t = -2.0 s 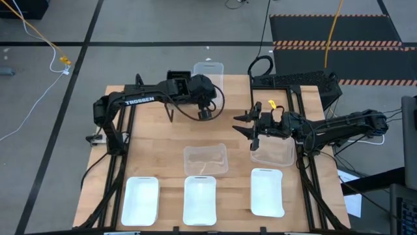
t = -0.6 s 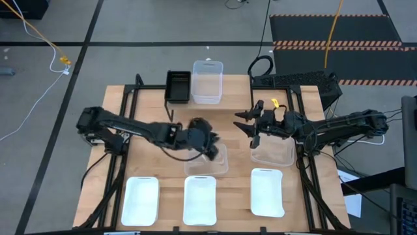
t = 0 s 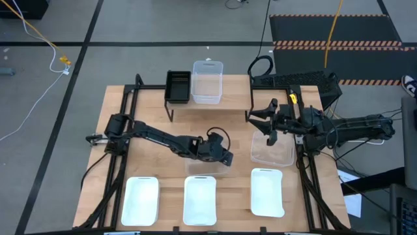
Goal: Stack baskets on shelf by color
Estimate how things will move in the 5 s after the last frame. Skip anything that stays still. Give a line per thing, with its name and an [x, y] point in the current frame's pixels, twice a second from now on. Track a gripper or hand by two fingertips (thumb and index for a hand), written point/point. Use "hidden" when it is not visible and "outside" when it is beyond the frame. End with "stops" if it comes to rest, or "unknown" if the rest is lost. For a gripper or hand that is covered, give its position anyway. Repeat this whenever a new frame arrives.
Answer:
clear plastic basket: [207, 161] [202, 161] [202, 161] [199, 158] [195, 156] [190, 157] [174, 172] [158, 168] [190, 101] [206, 65] [212, 70]
white plastic basket: [200, 200] [200, 200] [200, 200] [200, 200] [200, 200] [200, 202] [198, 209] stops
robot's left gripper: [227, 152]/[230, 154] [221, 152]/[223, 153] [221, 154]/[224, 155] [220, 154]/[225, 157] [218, 155]/[221, 157] [213, 159]/[214, 159] [186, 169]/[186, 169] [160, 184]/[160, 184] [177, 132]/[177, 132] [206, 91]/[206, 91] [211, 84]/[211, 85]

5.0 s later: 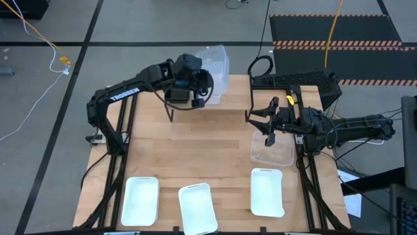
robot's left gripper: [211, 84]/[211, 85] [208, 85]/[208, 85] [207, 82]/[208, 86] [209, 86]/[210, 91] [204, 90]/[204, 95] [205, 94]/[205, 99] [200, 91]/[201, 96] [203, 92]/[205, 97] [203, 91]/[205, 99] [206, 90]/[208, 98] [210, 94]/[210, 96]

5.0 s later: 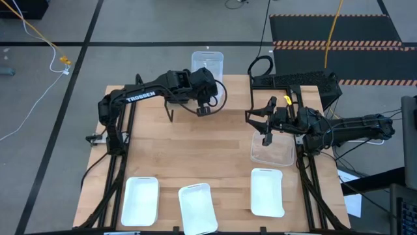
clear plastic basket: [207, 76] [207, 76] [207, 76] [207, 76] [207, 76] [208, 75] [210, 73] [211, 73] [209, 78] [208, 83] [208, 86]
human hand: outside outside outside [166, 210]/[167, 200] [169, 205]/[171, 196] [168, 210]/[168, 202] [167, 218]/[163, 210] [165, 223]/[158, 215] stops
robot's left gripper: [210, 94]/[210, 96] [208, 91]/[209, 98] [205, 53]/[207, 60] [197, 45]/[199, 51] [200, 49]/[201, 55] [200, 50]/[200, 50] [202, 51]/[202, 51] [199, 47]/[199, 48] [198, 53]/[198, 54] [200, 61]/[200, 61] [200, 64]/[200, 66]

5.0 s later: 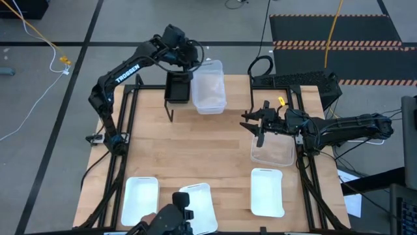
clear plastic basket: [210, 90] [209, 89] [209, 88] [207, 86] [205, 83] stops
human hand: [164, 221]/[159, 212] [164, 218]/[167, 208] outside outside outside outside outside outside outside outside outside
robot's left gripper: [200, 64]/[200, 66] [199, 48]/[202, 58] [224, 92]/[224, 103] [218, 92]/[220, 102] [210, 88]/[212, 98] [199, 83]/[203, 93] [192, 113]/[196, 124] [202, 123]/[205, 135] [235, 131]/[234, 143] [248, 142]/[245, 151] [254, 149]/[248, 155]
robot's right gripper: [240, 122]/[241, 115] [240, 122]/[241, 115] [242, 112]/[245, 106] [242, 113]/[245, 107] [242, 113]/[245, 107] [243, 111]/[246, 105] [244, 122]/[243, 113] [243, 140]/[239, 132] [254, 125]/[257, 120] [263, 131]/[266, 126] [263, 134]/[266, 128]

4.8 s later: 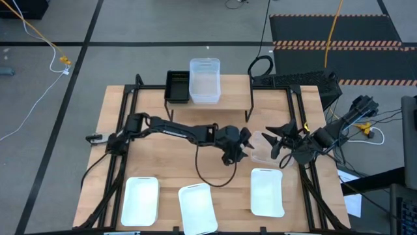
clear plastic basket: [272, 149] [272, 149] [272, 149] [269, 142] [261, 146] [250, 148] [250, 148] [245, 147] [240, 146] [235, 144] [219, 102]
robot's left gripper: [253, 148]/[248, 155] [255, 145]/[249, 150] [253, 147]/[248, 150] [250, 152]/[250, 152] [246, 156]/[246, 156] [234, 156]/[233, 157] [229, 146]/[224, 153] [228, 152]/[227, 153] [222, 160]/[222, 160] [213, 159]/[213, 159] [200, 119]/[200, 119]

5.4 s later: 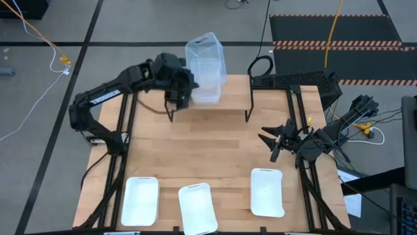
clear plastic basket: [205, 61] [201, 70] [204, 77] stops
white plastic basket: [140, 201] [140, 201] [140, 201] [140, 201] [140, 201] [140, 201] [139, 193] [139, 182] [139, 174] [141, 178] [144, 181]
robot's left gripper: [199, 87]/[199, 87] [193, 91]/[193, 91] [192, 89]/[192, 92] [193, 88]/[194, 95] [170, 138]/[170, 143] [152, 210]/[153, 218] [148, 227]/outside [144, 220]/[147, 229] [148, 200]/[149, 206] [146, 189]/[148, 197] [154, 200]/[154, 200]
robot's right gripper: [259, 135]/[262, 129] [259, 135]/[262, 129] [259, 135]/[262, 129] [259, 135]/[262, 129] [261, 129]/[265, 122] [265, 123]/[268, 116] [268, 115]/[272, 108] [261, 122]/[264, 113] stops

